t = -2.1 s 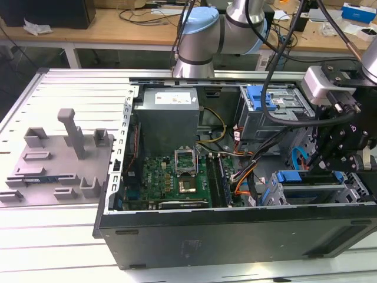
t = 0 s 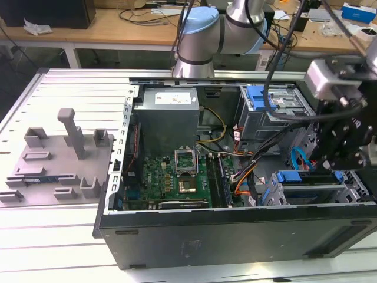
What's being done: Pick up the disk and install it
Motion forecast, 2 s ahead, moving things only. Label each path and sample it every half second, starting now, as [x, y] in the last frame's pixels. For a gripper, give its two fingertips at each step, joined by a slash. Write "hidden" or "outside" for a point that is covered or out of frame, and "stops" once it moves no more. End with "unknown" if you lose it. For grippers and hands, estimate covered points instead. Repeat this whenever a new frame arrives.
gripper: [315, 160]/[319, 168] [319, 154]/[323, 164] [321, 159]/[321, 159] stops

